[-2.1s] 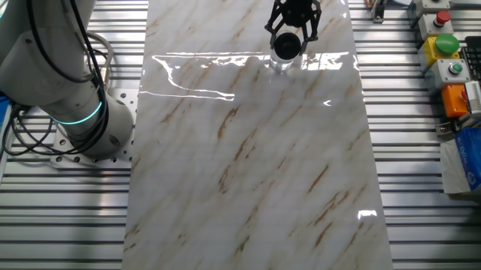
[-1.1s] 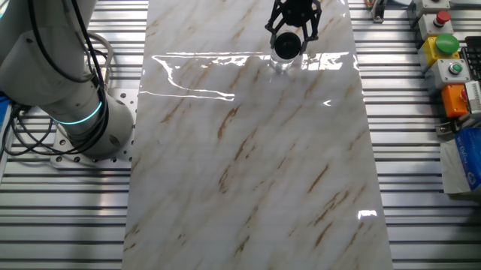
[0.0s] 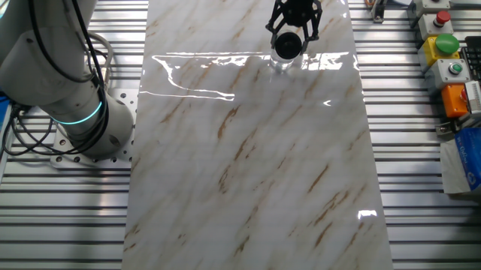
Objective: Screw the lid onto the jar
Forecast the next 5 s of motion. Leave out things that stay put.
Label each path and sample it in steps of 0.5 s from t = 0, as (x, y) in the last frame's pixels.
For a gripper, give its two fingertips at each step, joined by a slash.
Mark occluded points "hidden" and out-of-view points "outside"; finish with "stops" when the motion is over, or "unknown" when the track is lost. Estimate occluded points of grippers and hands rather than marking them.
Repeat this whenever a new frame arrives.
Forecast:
gripper: (276, 48)/(300, 54) (276, 48)/(300, 54) (273, 46)/(303, 53) (274, 47)/(305, 53) (273, 46)/(309, 53) (273, 46)/(311, 53) stops

